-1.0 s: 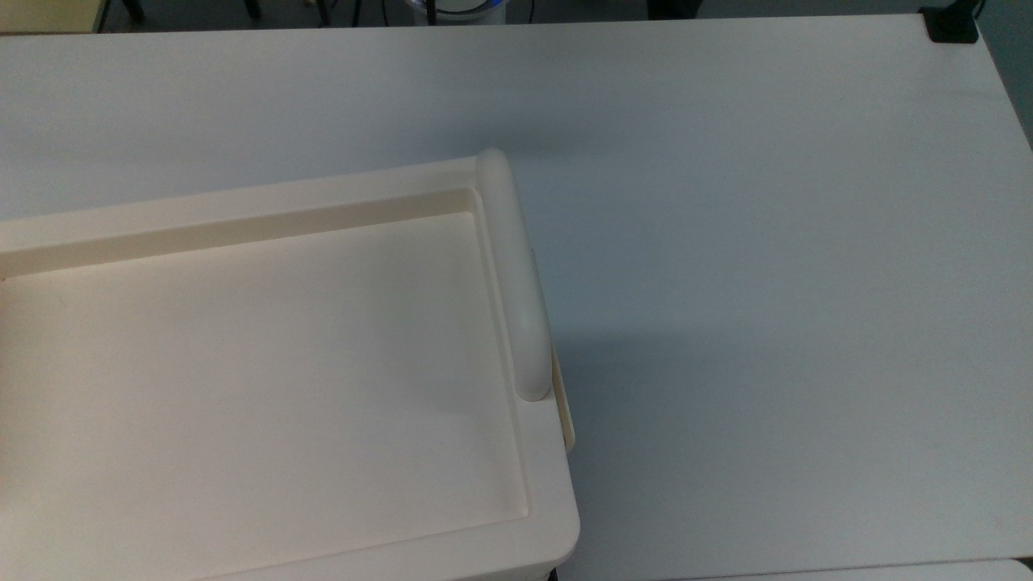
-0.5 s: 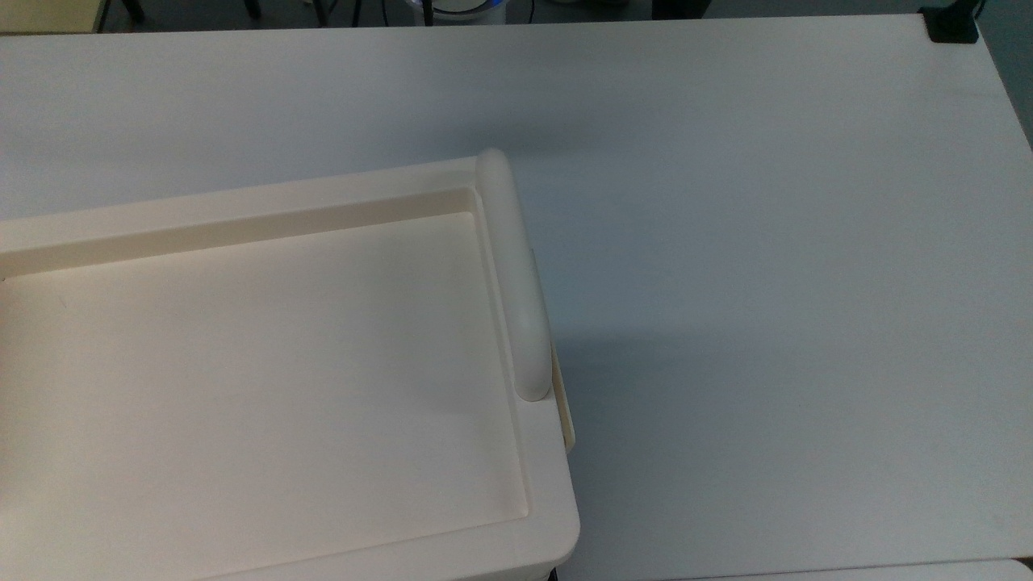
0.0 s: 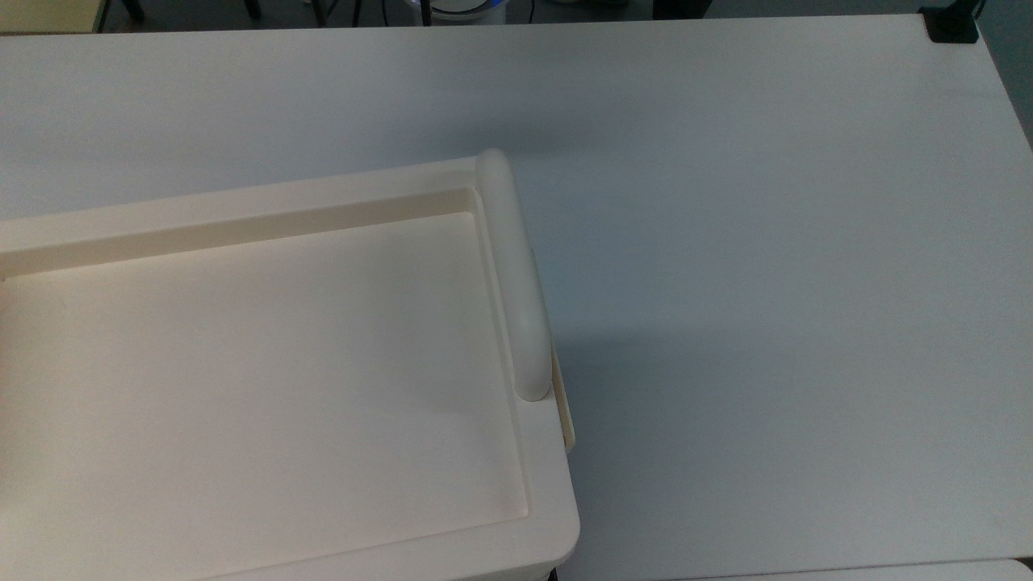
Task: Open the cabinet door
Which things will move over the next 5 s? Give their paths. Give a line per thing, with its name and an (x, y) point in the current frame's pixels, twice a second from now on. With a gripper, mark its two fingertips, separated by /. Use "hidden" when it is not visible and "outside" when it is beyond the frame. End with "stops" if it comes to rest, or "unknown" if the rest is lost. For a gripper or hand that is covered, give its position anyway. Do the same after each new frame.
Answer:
gripper: (313, 27)/(410, 31) (296, 22)/(394, 28) (282, 29)/(382, 26) (258, 33)/(361, 35) (275, 50)/(377, 51) (269, 86)/(376, 88) (318, 166)/(401, 171) (350, 189)/(413, 190) (388, 215)/(450, 213) (396, 234)/(450, 233) (417, 242)/(435, 241)

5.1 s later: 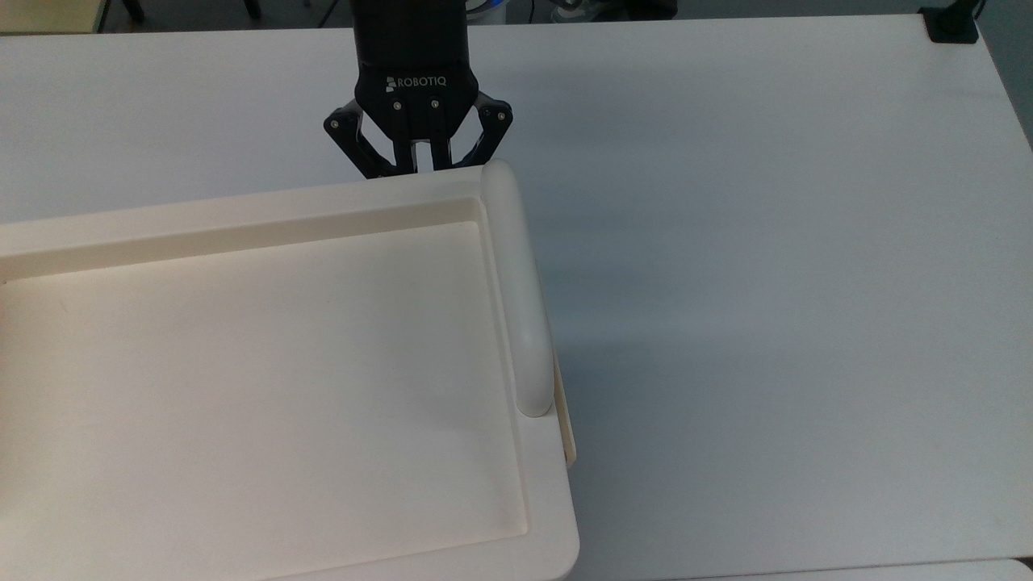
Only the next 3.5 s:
cream cabinet door: hidden hidden (256, 230) (207, 197) (132, 173) (66, 177) (29, 198) (26, 200)
gripper: (417, 242)/(435, 241) (412, 228)/(429, 228) (369, 155)/(386, 155) (225, 80)/(297, 84) (28, 10)/(128, 29) outside outside (293, 36)/(388, 40)

